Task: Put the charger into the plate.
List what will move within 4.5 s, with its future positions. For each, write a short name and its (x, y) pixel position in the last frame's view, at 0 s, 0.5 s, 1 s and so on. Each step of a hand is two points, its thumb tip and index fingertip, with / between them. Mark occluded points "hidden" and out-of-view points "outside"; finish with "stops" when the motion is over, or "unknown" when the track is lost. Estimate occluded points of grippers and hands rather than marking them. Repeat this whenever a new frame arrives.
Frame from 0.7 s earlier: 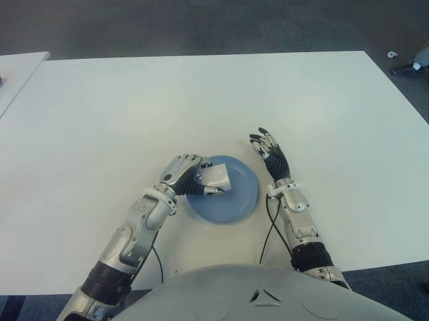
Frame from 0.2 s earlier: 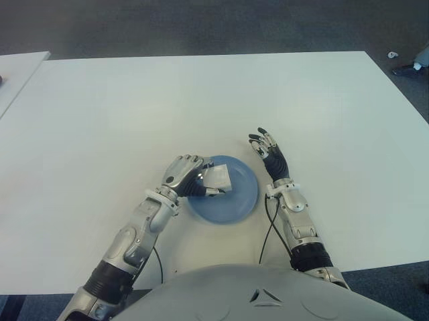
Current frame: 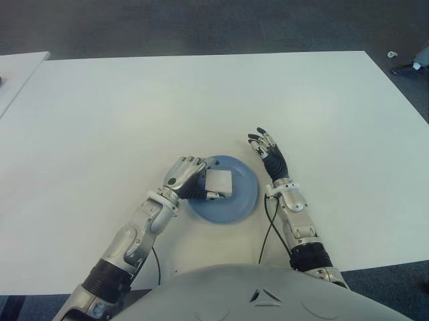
left robot hand: (224, 195)/(218, 162) (226, 197)/(222, 157) (223, 192)/(220, 146) (212, 173)/(205, 128) (196, 152)/(187, 117) (183, 141)/(176, 115) (177, 141)/(173, 122) (181, 148)/(177, 129) (181, 152)/(175, 132) (181, 157)/(172, 136)

